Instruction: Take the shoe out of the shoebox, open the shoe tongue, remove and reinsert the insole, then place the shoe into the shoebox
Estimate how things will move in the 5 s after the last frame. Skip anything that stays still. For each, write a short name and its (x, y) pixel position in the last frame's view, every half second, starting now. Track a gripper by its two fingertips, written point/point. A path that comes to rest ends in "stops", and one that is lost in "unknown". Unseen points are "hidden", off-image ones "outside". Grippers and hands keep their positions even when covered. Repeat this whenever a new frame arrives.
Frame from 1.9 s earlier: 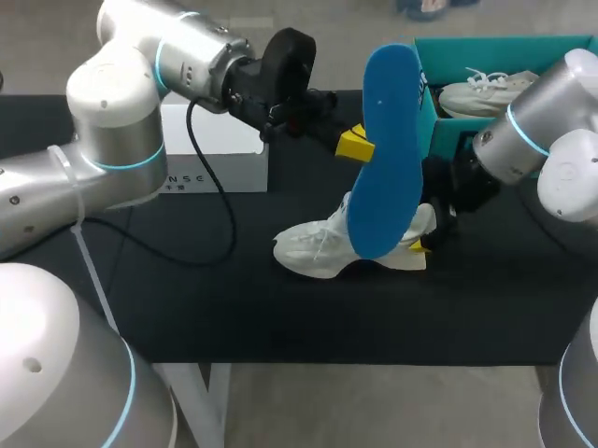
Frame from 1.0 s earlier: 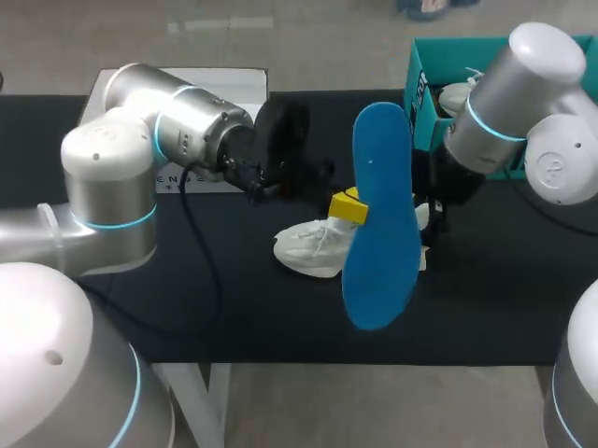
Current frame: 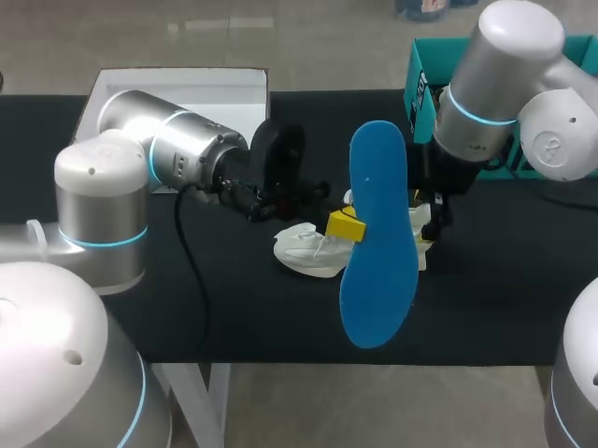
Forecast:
white sneaker: (357, 239) (357, 239) (357, 239) (357, 239) (357, 238) (361, 225) (363, 215) (365, 207) (361, 214) (359, 218) (358, 220)
robot's right gripper: (424, 241)/(421, 203) (422, 238)/(420, 200) (412, 222)/(409, 183) (385, 222)/(383, 186) (372, 219)/(371, 204) (385, 218)/(386, 216) (382, 205)/(383, 204) (380, 204)/(383, 204) (377, 211)/(379, 211) (364, 204)/(376, 204) (351, 186)/(382, 179)

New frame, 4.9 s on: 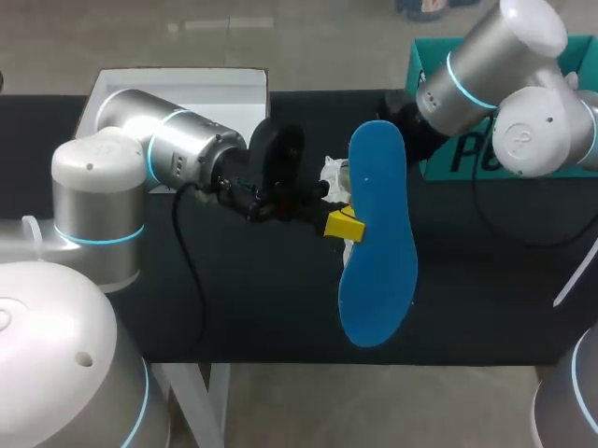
blue and black insole: (378, 236) (377, 224) (375, 213) (375, 201) (369, 184) (363, 161) (364, 157) (374, 157) (380, 153) (378, 161) (373, 167)
robot's left gripper: (362, 232)/(362, 232) (362, 232)/(362, 232) (360, 220)/(359, 221) (360, 207)/(359, 208) (353, 188)/(352, 189) (350, 152)/(349, 153) (346, 151)/(345, 152) (361, 161)/(360, 161) (369, 154)/(368, 155) (362, 143)/(335, 164) (372, 108)/(320, 135)
robot's right gripper: (350, 184)/(381, 179) (352, 166)/(380, 172) (367, 145)/(389, 164) (375, 133)/(387, 165) (378, 112)/(386, 151) (390, 100)/(393, 144) (391, 97)/(392, 137) (383, 113)/(384, 131) (380, 124)/(380, 127) (377, 136)/(377, 138) (370, 139)/(371, 141)

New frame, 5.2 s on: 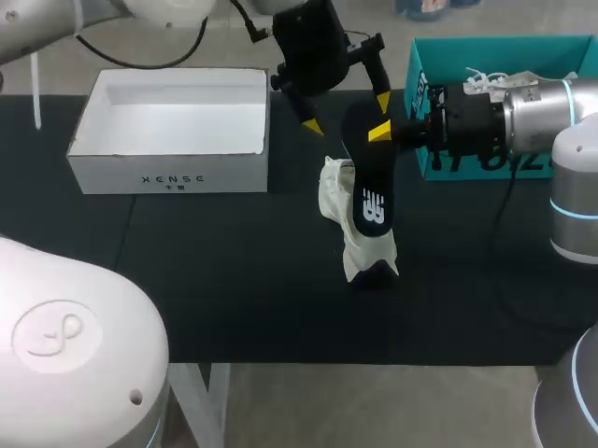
blue and black insole: (371, 167) (368, 171) (365, 167) (368, 160) (377, 138) (376, 128) (377, 130) (382, 134) (386, 143) (384, 156) (374, 170)
robot's left gripper: (379, 109)/(324, 129) (381, 107)/(324, 116) (391, 101)/(334, 110) (386, 81)/(335, 101) (360, 71)/(321, 106) (361, 81)/(339, 121) (365, 99)/(360, 111) (373, 109)/(372, 112) (375, 117)/(374, 119) (373, 131)/(372, 134) (362, 146)/(361, 149)
robot's right gripper: (369, 138)/(369, 140) (367, 142)/(367, 144) (362, 139)/(362, 142) (369, 129)/(369, 131) (381, 107)/(381, 109) (378, 96)/(377, 99) (375, 101)/(375, 104) (383, 101)/(382, 104) (405, 108)/(406, 138) (423, 131)/(431, 165) (494, 135)/(505, 163)

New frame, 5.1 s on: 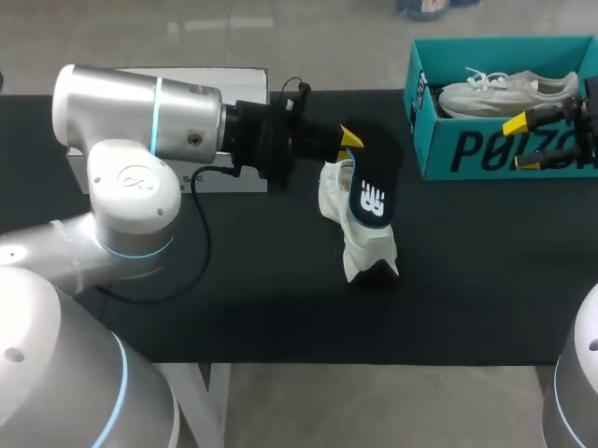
blue and black insole: (372, 173) (372, 174) (372, 174) (372, 196) (372, 218) (373, 241) (373, 243) (374, 244) (375, 238) stops
robot's left gripper: (361, 147)/(360, 150) (360, 147)/(360, 150) (360, 147)/(360, 150) (358, 180)/(357, 182) (354, 179)/(353, 181) (360, 218)/(358, 220) (363, 224)/(362, 226) (362, 227)/(361, 230) (360, 221)/(358, 223) (362, 218)/(359, 223) (370, 221)/(360, 235)
robot's right gripper: (503, 133)/(513, 161) (507, 122)/(527, 147) (501, 131)/(524, 157) stops

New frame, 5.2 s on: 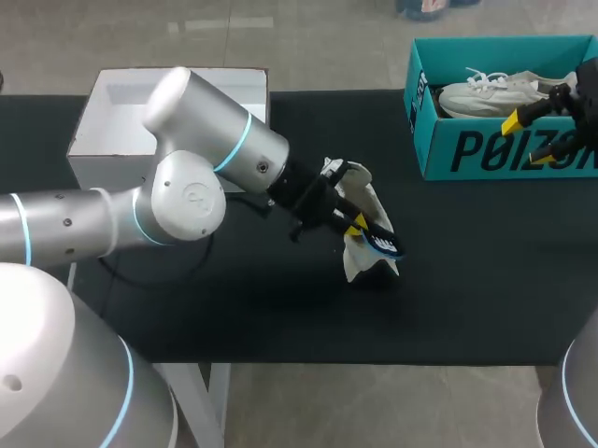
blue and black insole: (376, 234) (373, 225) (373, 224) (373, 223) (365, 215) stops
robot's left gripper: (364, 230)/(362, 232) (361, 221)/(360, 221) (379, 214)/(364, 234) (368, 227)/(366, 229) (357, 217)/(356, 218) (372, 217)/(361, 230) (363, 228)/(363, 228) (367, 225)/(361, 230) (364, 231)/(363, 232) (371, 234)/(369, 236) (366, 206)/(353, 216)

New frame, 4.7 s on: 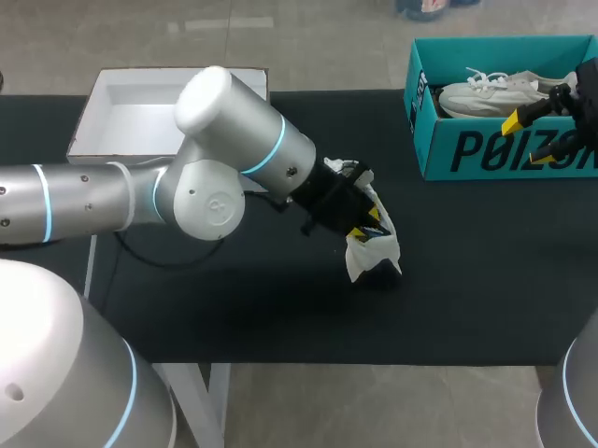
robot's left gripper: (374, 220)/(363, 231) (360, 210)/(358, 212) (364, 240)/(364, 240) (369, 253)/(369, 253) (379, 248)/(379, 248) (368, 221)/(368, 221) (377, 208)/(352, 211) (377, 201)/(333, 203) (371, 186)/(327, 189) (360, 157)/(317, 164) (344, 159)/(331, 162)

